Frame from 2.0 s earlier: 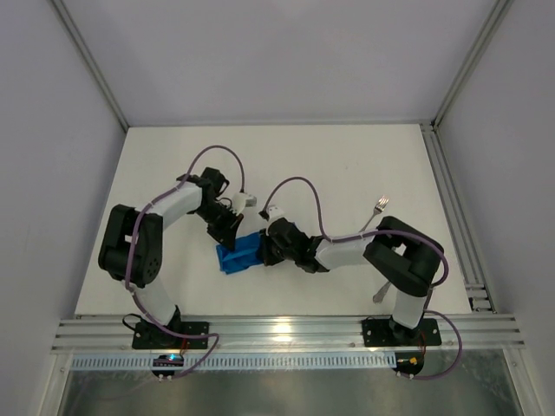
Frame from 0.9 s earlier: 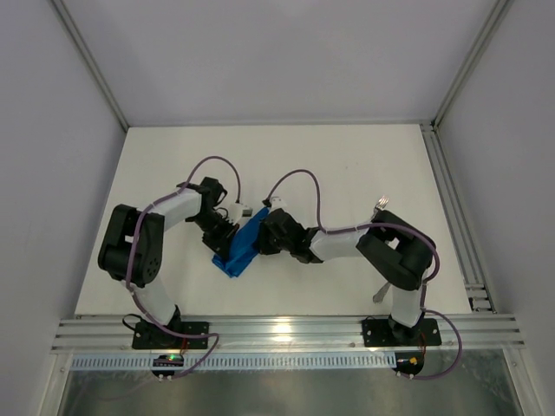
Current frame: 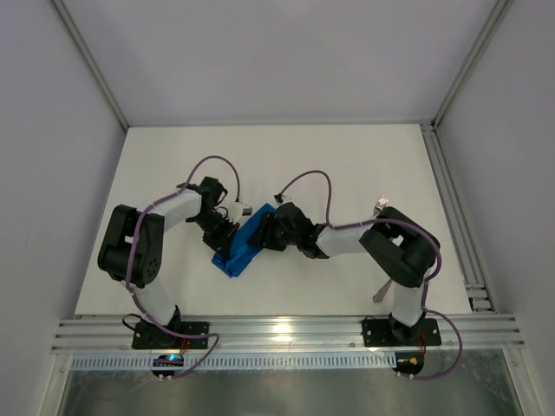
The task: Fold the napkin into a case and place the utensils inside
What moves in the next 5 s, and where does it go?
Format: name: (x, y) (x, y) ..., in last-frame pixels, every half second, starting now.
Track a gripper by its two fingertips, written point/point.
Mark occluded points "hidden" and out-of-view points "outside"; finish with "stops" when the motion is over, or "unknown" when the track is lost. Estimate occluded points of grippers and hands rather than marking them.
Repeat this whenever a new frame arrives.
blue napkin: (249, 238) (247, 237) (249, 235) (250, 233) (251, 232) (251, 232) (250, 232) (251, 230) (253, 228) stops
robot's left gripper: (228, 259)/(228, 259) (229, 257)/(229, 257) (229, 255)/(231, 257) (228, 237)/(231, 244) (229, 244)/(231, 266) (232, 258)/(232, 262) (236, 256)/(236, 256) (237, 251)/(237, 251) (237, 245)/(237, 245) (238, 246)/(238, 246) (239, 255)/(239, 255)
robot's right gripper: (248, 242)/(259, 244) (245, 235)/(254, 238) (251, 236)/(251, 236) (255, 233)/(255, 233) (255, 232)/(255, 232) (255, 232)/(255, 232) (255, 232)/(255, 232) (251, 230)/(258, 232) (252, 235)/(259, 235) (275, 171)/(283, 171) (267, 191)/(278, 190)

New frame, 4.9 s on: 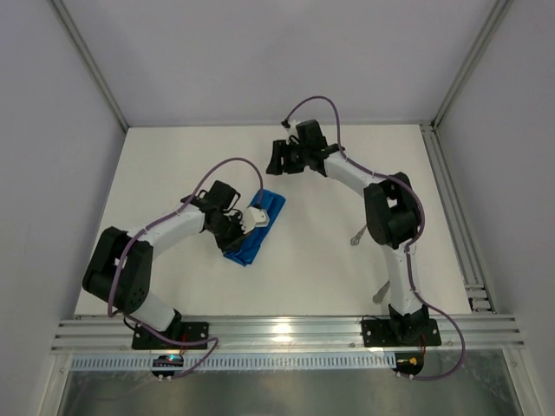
blue napkin: (255, 227) (255, 229) (255, 229) (255, 229) (258, 232) (262, 245) (261, 256) (265, 256) (268, 251) (271, 240) (271, 237)
robot's left gripper: (239, 250)/(239, 250) (238, 257)/(238, 257) (237, 257)/(237, 257) (237, 257)/(237, 257) (235, 254)/(235, 255) (231, 248)/(234, 262) (220, 242)/(229, 250) (216, 253)/(228, 259) (231, 253)/(237, 254) (239, 225)/(239, 225) (240, 218)/(240, 218)
robot's right gripper: (267, 173)/(279, 171) (265, 195)/(275, 194) (269, 188)/(280, 187) (262, 199)/(272, 197) (276, 211)/(277, 210) (294, 232)/(294, 232) (296, 255)/(296, 255) (301, 253)/(301, 253) (304, 250)/(304, 251) (301, 249)/(307, 252) (276, 225)/(291, 219)

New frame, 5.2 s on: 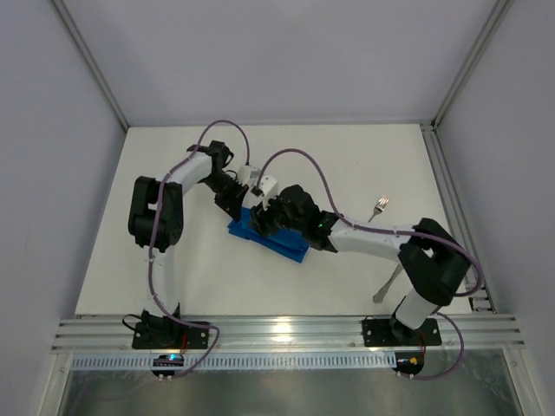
robot's left gripper: (239, 220)/(239, 221) (240, 225)/(240, 226) (240, 226)/(241, 226) (239, 223)/(243, 226) (224, 223)/(232, 226) (232, 228)/(235, 228) (234, 226)/(234, 226) (229, 210)/(236, 214) (243, 209)/(251, 215) (240, 213)/(247, 216) (250, 221)/(255, 226)
robot's right gripper: (248, 224)/(257, 213) (242, 231)/(249, 219) (242, 231)/(248, 221) (244, 228)/(245, 226) (246, 225)/(246, 225) (245, 224)/(245, 224) (250, 227)/(250, 226) (253, 221)/(254, 221) stops

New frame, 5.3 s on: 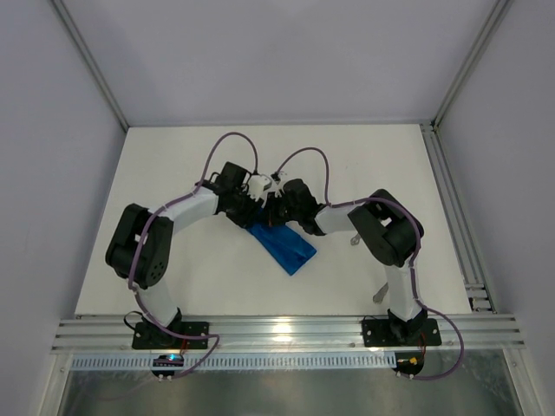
robot's left gripper: (246, 221)/(252, 226) (248, 223)/(248, 223) (248, 218)/(248, 218) (250, 218)/(250, 218) (250, 218)/(250, 218) (247, 216)/(248, 217) (241, 215)/(244, 217) (239, 212)/(246, 216) (244, 214)/(246, 215) (244, 215)/(245, 216) (245, 214)/(250, 217)

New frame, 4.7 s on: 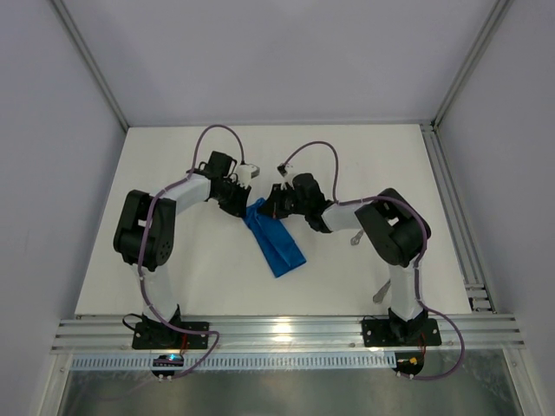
robot's left gripper: (244, 215)/(245, 216) (249, 214)/(256, 219) (249, 215)/(255, 220) (249, 215)/(256, 220) (245, 205)/(254, 210) (252, 210)/(254, 211) (250, 203)/(255, 206) (248, 207)/(252, 209) (254, 209)/(255, 209) stops

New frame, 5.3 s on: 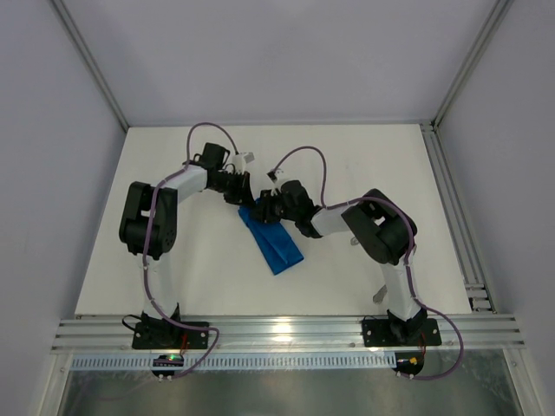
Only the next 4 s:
robot's left gripper: (256, 208)/(257, 208) (259, 206)/(260, 206) (250, 206)/(256, 206) (243, 205)/(250, 210) (244, 213)/(251, 220) (244, 211)/(251, 218) (244, 210)/(251, 217) (249, 212)/(249, 212) (251, 209)/(251, 209)

